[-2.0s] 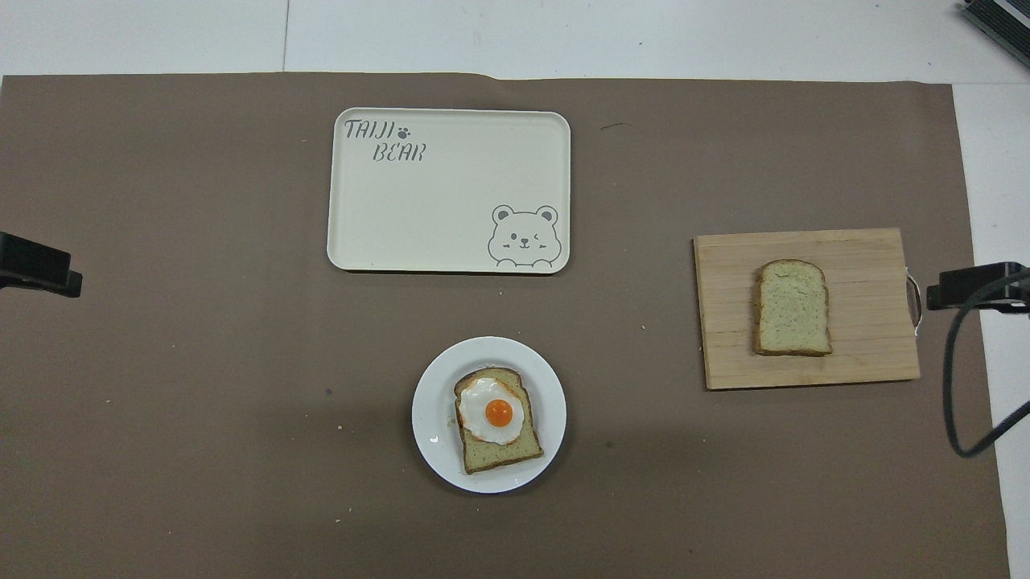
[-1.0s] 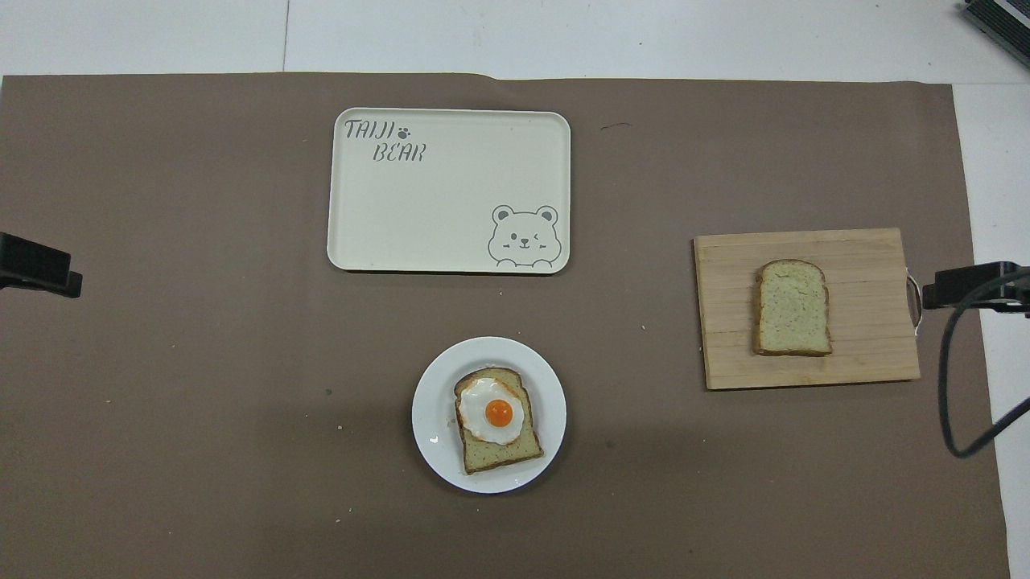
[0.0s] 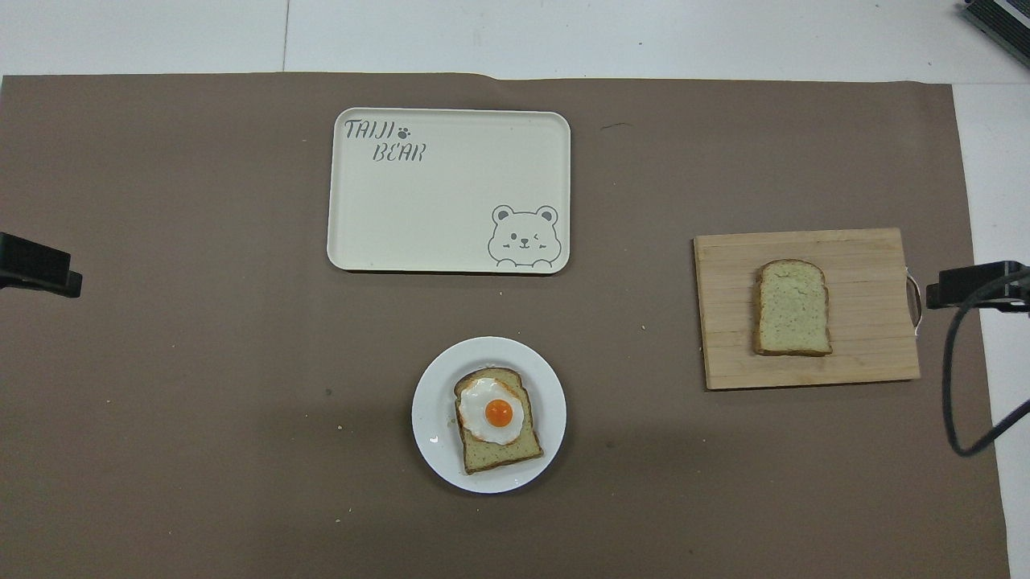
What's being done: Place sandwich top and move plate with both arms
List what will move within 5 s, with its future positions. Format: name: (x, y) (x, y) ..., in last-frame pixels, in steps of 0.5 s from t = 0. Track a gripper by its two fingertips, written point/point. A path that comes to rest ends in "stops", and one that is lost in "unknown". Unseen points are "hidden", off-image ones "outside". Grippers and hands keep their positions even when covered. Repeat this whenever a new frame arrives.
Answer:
robot's right gripper: outside/(935, 296) outside/(935, 296) outside/(935, 296) outside/(938, 296) outside/(939, 296) outside/(939, 296) outside/(940, 296) outside/(939, 297) (1005, 285)/(915, 275) (951, 251)/(875, 247) (902, 245)/(838, 244)

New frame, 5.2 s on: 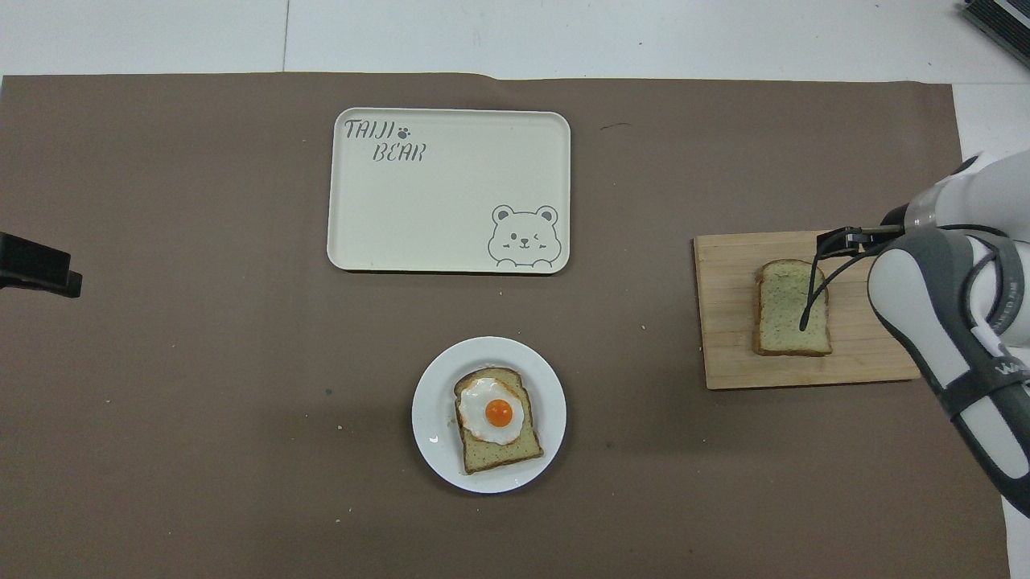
plain bread slice: (793, 307) (793, 307) (793, 307) (793, 307) (793, 306) (793, 306) (796, 303) (804, 300) (793, 307) (751, 323) (694, 345)
robot's right gripper: (883, 253)/(822, 252) (862, 267)/(808, 267) (844, 284)/(794, 284) (833, 290)/(796, 290) (817, 288)/(807, 288) (815, 288)/(809, 288) (817, 285)/(811, 285) (832, 278)/(827, 277) (819, 281)/(813, 281) (785, 300)/(780, 300) (716, 318)/(711, 318)

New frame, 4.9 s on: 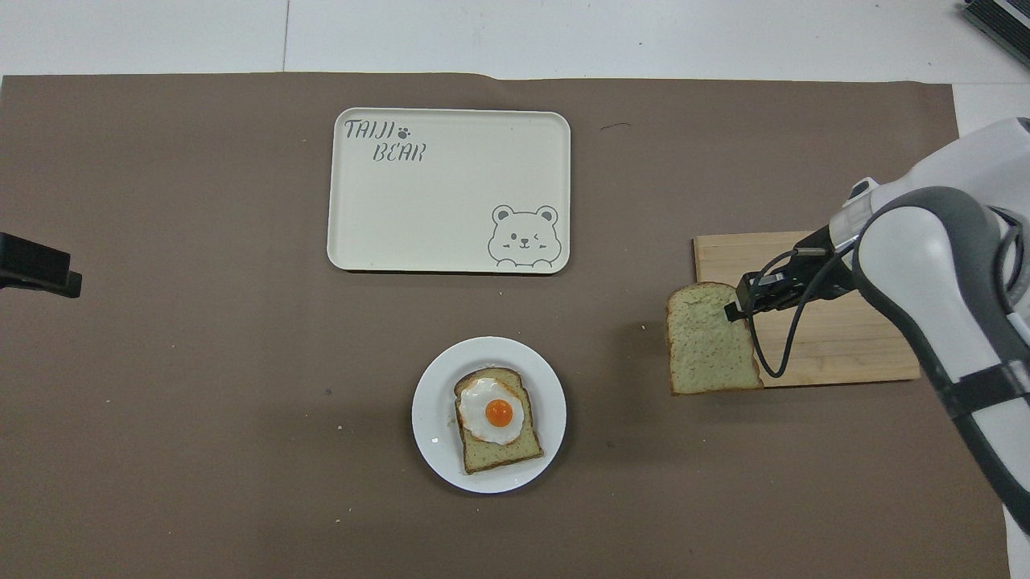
plain bread slice: (711, 339) (641, 363) (561, 382) (503, 406) (484, 422) (489, 422) (493, 410) (483, 420) stops
robot's right gripper: (736, 314)/(730, 313) (662, 335)/(656, 335) (589, 355)/(582, 355) (525, 379)/(518, 379) (502, 397)/(496, 398) (513, 396)/(507, 397) (519, 388)/(513, 389) (509, 398)/(503, 398) (530, 385)/(492, 391) (616, 332)/(557, 339) (709, 302)/(647, 305)

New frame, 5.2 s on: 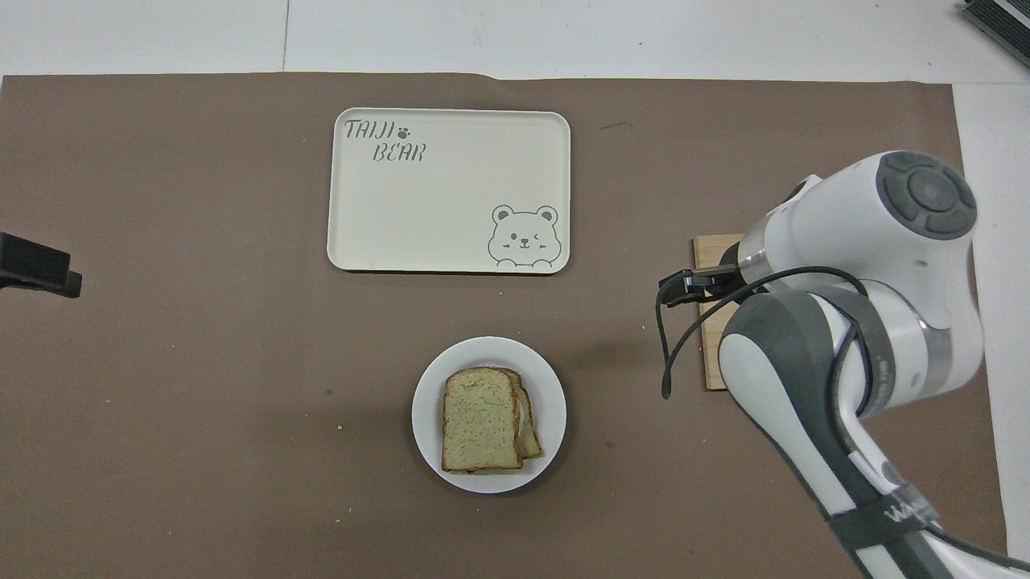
robot's left gripper: (68, 286)/outside (68, 286)/outside (109, 295)/(15, 297) (203, 301)/(131, 306) (257, 318)/(201, 319) (280, 338)/(232, 335) (293, 358)/(256, 352) (352, 370)/(321, 367) (413, 380)/(382, 382) (431, 397)/(403, 402) (433, 403)/(406, 409)
robot's right gripper: (734, 295)/(669, 299) (832, 269)/(760, 266) (909, 255)/(828, 251) (970, 262)/(877, 256) outside/(933, 294) outside/(945, 310) outside/(967, 312) outside/(960, 313) outside/(951, 308) stops

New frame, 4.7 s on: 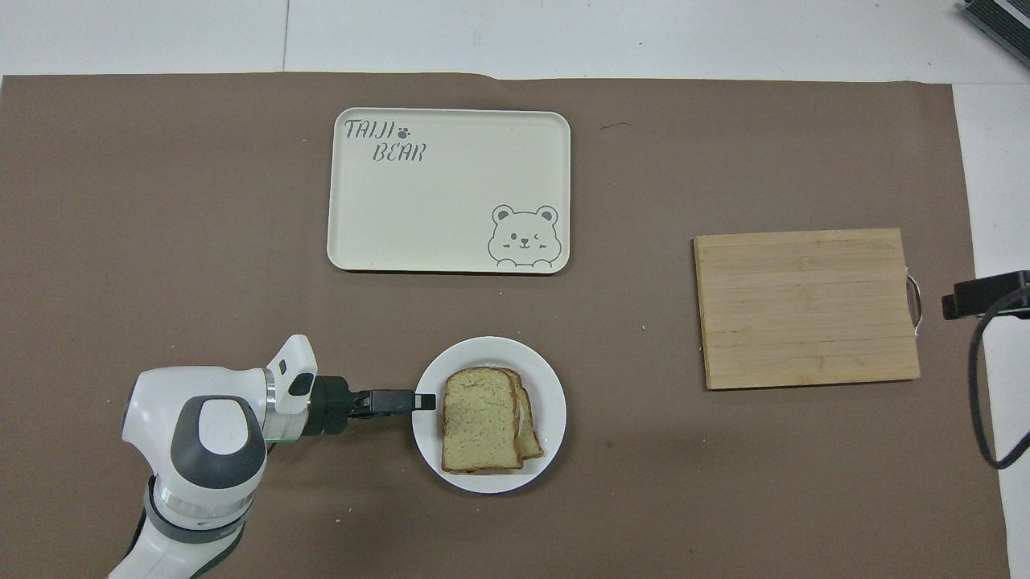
plain bread slice: (481, 420) (484, 420) (490, 420) (492, 416) (479, 389) (455, 335) (431, 256) (442, 206) (446, 198) (440, 206) (436, 211)
round white plate: (489, 415) (492, 415) (497, 414) (497, 411) (485, 383) (463, 330) (437, 254) (450, 205) (451, 198) (447, 205) (444, 209)
bread slice with fried egg: (497, 420) (500, 420) (506, 419) (507, 416) (495, 389) (471, 337) (447, 259) (459, 210) (460, 201) (454, 209) (451, 214)
robot's left gripper: (433, 399)/(404, 404) (435, 404)/(412, 410) (433, 413)/(428, 414) (432, 413)/(431, 413) (419, 388)/(418, 388) (393, 337)/(392, 338) (366, 251)/(365, 252) (381, 205)/(380, 205) (385, 199)/(384, 200) (381, 206)/(374, 210) (326, 185)/(298, 203)

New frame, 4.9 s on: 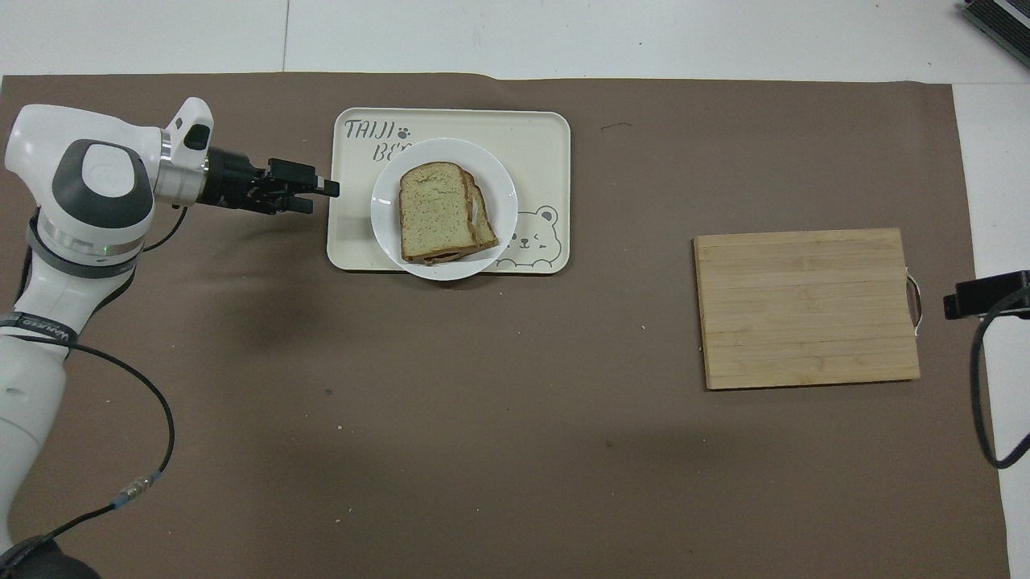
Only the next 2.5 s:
robot's left gripper: (338, 191)/(315, 206) (301, 180)/(257, 197) (255, 180)/(197, 193) (191, 197)/(115, 206) (128, 244)/(37, 250) (101, 285)/(3, 288)

